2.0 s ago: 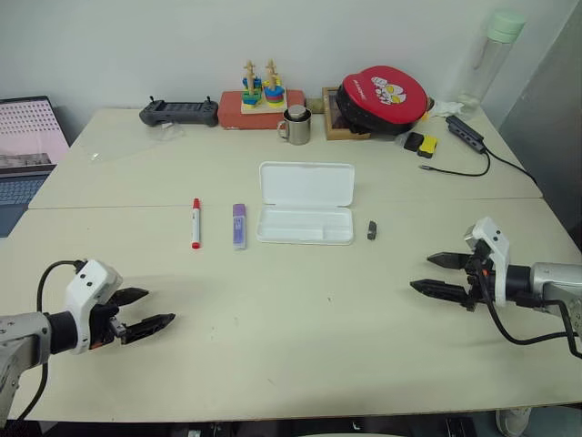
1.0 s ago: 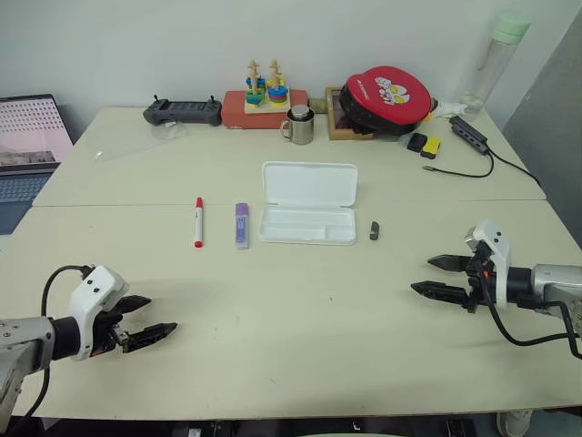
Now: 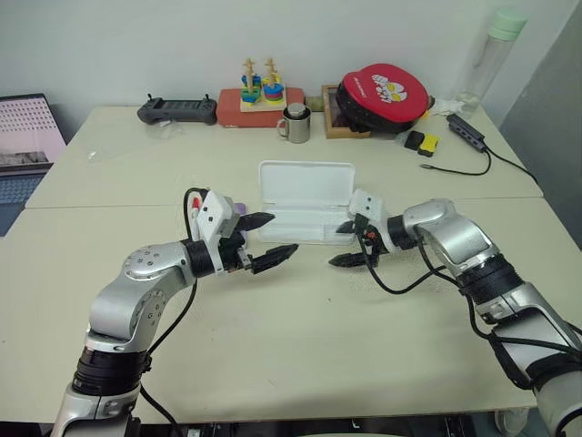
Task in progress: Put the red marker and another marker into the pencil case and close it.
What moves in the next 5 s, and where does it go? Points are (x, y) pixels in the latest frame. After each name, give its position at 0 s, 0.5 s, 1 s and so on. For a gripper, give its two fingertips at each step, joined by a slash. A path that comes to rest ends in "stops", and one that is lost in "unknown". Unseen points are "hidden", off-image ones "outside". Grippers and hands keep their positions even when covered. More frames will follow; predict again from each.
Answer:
white plastic pencil case: (307, 203) (301, 207) (311, 206) (299, 238) (295, 249) stops
red-capped white marker: (195, 223) (195, 223) (195, 223) (195, 223) (195, 223) (195, 223) (195, 223) (214, 228) (261, 239) (295, 262) (296, 259)
left gripper: (276, 216)/(299, 245) (271, 214)/(296, 243) (264, 215)/(287, 244) (252, 230)/(276, 260) (217, 195)/(249, 213) (152, 198)/(189, 196) (173, 234)/(202, 233) (200, 232)/(219, 234) (245, 240)/(256, 248) (281, 259)/(285, 270) (288, 253)/(291, 265)
right gripper: (336, 231)/(328, 262) (327, 236)/(325, 249) (325, 241)/(323, 249) (323, 275)/(322, 282) (317, 282)/(320, 305) (306, 204)/(302, 246) (308, 192)/(300, 231) (317, 180)/(306, 220) (337, 178)/(327, 221) (356, 188)/(345, 231) (355, 205)/(340, 249)

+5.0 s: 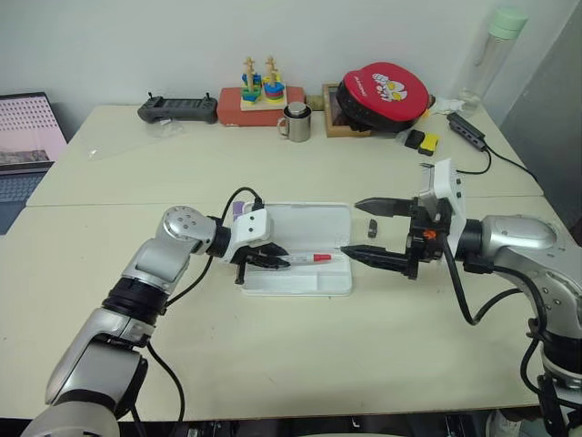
purple highlighter: (238, 226) hidden (238, 226) (238, 226) (237, 226) (227, 225) (225, 231) (250, 252) (271, 276) (275, 277) (277, 282)
left gripper: (288, 253)/(291, 265) (293, 221)/(298, 252) (165, 157)/(199, 154) (208, 210)/(237, 213) (223, 213)/(244, 222) (220, 215)/(237, 222) (226, 225)/(238, 232) (253, 244)/(261, 258) (276, 267)/(281, 287) (283, 265)/(286, 288) (287, 260)/(290, 291)
right gripper: (355, 205)/(340, 249) (353, 205)/(338, 248) (341, 184)/(326, 225) (334, 179)/(317, 220) (334, 181)/(317, 222) (334, 181)/(318, 222) (338, 182)/(322, 224) (346, 187)/(331, 230) (349, 195)/(336, 239) (346, 208)/(332, 251) (348, 213)/(332, 254)

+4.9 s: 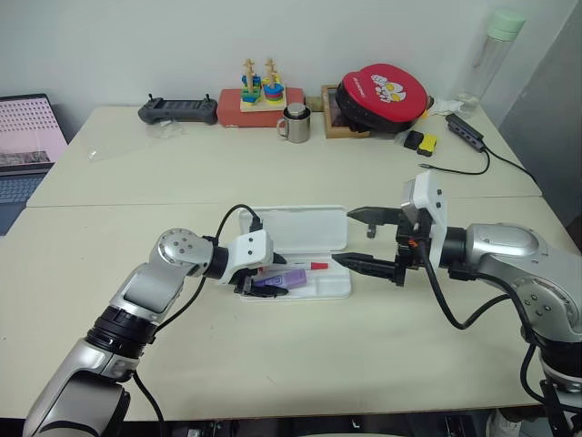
purple highlighter: (276, 281) (281, 286) (286, 290) stops
small dark gray eraser: (372, 229) (372, 229) (372, 229) (372, 229) (372, 229) (376, 208) (330, 267) (333, 284) (332, 285) stops
left gripper: (286, 262)/(289, 291) (290, 252)/(294, 288) (292, 246)/(296, 288) (298, 188)/(316, 224) (315, 177)/(333, 213) (310, 183)/(327, 222) (272, 229)/(278, 270) (275, 229)/(282, 271) (275, 228)/(283, 269) (228, 200)/(247, 234) (218, 206)/(238, 240)
right gripper: (346, 214)/(331, 256) (355, 208)/(337, 247) (362, 204)/(342, 239) (392, 204)/(366, 224) (379, 228)/(361, 233) (382, 204)/(374, 217) (333, 263)/(331, 273) (336, 279)/(333, 290) (331, 273)/(327, 297) (323, 179)/(317, 190) (315, 189)/(311, 195)

